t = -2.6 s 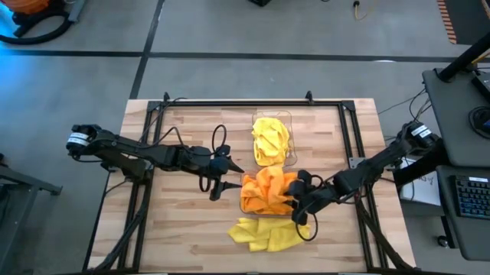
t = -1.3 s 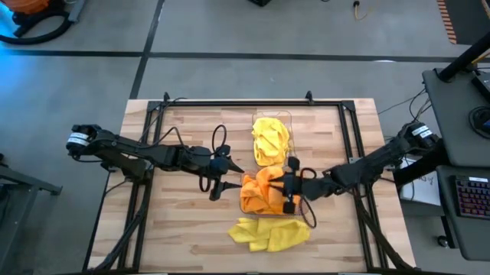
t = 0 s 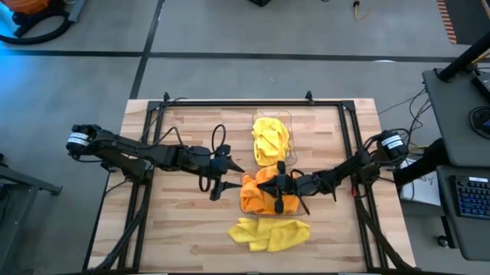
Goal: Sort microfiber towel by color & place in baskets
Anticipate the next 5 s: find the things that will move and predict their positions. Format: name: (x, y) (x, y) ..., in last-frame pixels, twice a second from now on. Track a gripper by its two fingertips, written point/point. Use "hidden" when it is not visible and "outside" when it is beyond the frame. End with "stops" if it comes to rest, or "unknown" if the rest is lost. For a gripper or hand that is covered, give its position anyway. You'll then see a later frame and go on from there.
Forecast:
robot's right gripper: (257, 186)/(257, 186) (257, 187)/(257, 187) (257, 186)/(257, 186) (263, 182)/(263, 182) (267, 184)/(267, 184) (266, 187)/(266, 187) (266, 186)/(266, 186) (265, 186)/(266, 184) (267, 187)/(269, 179) (274, 186)/(274, 179) (292, 218)/(290, 211)

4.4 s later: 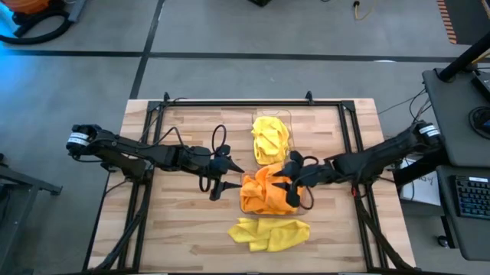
yellow microfiber towel: (270, 234) (270, 234) (270, 234) (270, 234) (270, 234) (270, 234) (271, 235) (271, 236) (271, 223) (271, 202) (273, 168)
robot's right gripper: (272, 184)/(273, 176) (286, 209)/(285, 202) (308, 241)/(306, 235) (318, 236)/(320, 230) (312, 236)/(314, 228) (304, 235)/(305, 225) (302, 235)/(303, 231) (300, 242)/(300, 242) (296, 248)/(296, 248) (292, 221)/(292, 221) (284, 147)/(284, 147)

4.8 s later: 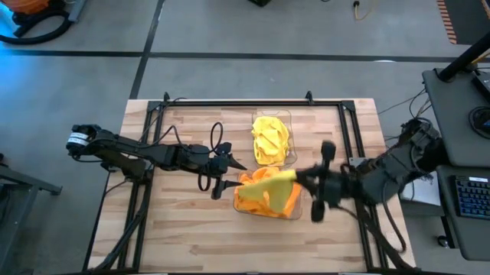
yellow microfiber towel: (271, 189) (276, 137) (274, 109) (279, 101) (277, 115) (277, 122) (275, 125) (273, 127) (271, 129) stops
robot's right gripper: (286, 176)/(286, 176) (289, 112)/(289, 112) (287, 85)/(287, 85) (292, 75)/(292, 75) (278, 97)/(278, 97) (280, 108)/(280, 108) (300, 93)/(300, 93) (273, 104)/(273, 104) (268, 117)/(268, 117) (277, 125)/(277, 125) (286, 127)/(286, 127)

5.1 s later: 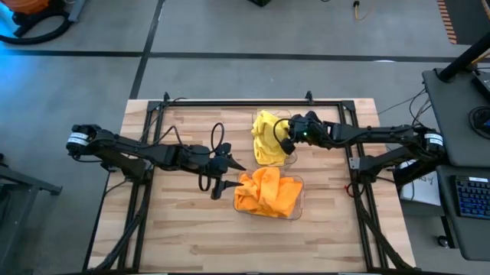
robot's left gripper: (245, 171)/(244, 184) (246, 169)/(244, 183) (246, 159)/(246, 172) stops
robot's right gripper: (286, 128)/(286, 128) (283, 133)/(286, 129) (289, 134)/(296, 127) (275, 123)/(280, 115) (266, 119)/(266, 119) (262, 127)/(262, 127) (266, 133)/(266, 133) (270, 136)/(270, 136) (272, 138)/(272, 138) (271, 137)/(271, 137) (270, 136)/(273, 130)

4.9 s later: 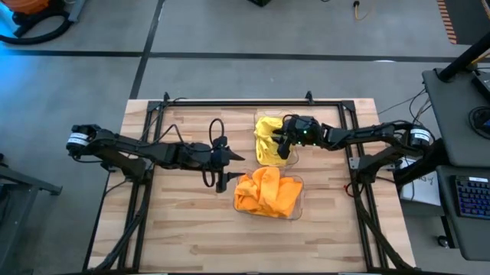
robot's left gripper: (244, 160)/(245, 173) (244, 160)/(245, 173) (244, 160)/(245, 173) (241, 163)/(241, 177) (219, 159)/(218, 173) (207, 158)/(206, 171) (202, 157)/(202, 170) (200, 156)/(200, 169) (190, 152)/(190, 166) (192, 150)/(193, 162) (194, 152)/(195, 163)
robot's right gripper: (270, 137)/(272, 132) (272, 129)/(275, 124) (271, 132)/(276, 126) (279, 128)/(284, 118) (292, 143)/(295, 131) (304, 149)/(306, 137) (311, 151)/(313, 139) (312, 154)/(314, 142) (313, 160)/(314, 147) (314, 162)/(314, 149) (311, 164)/(310, 152)

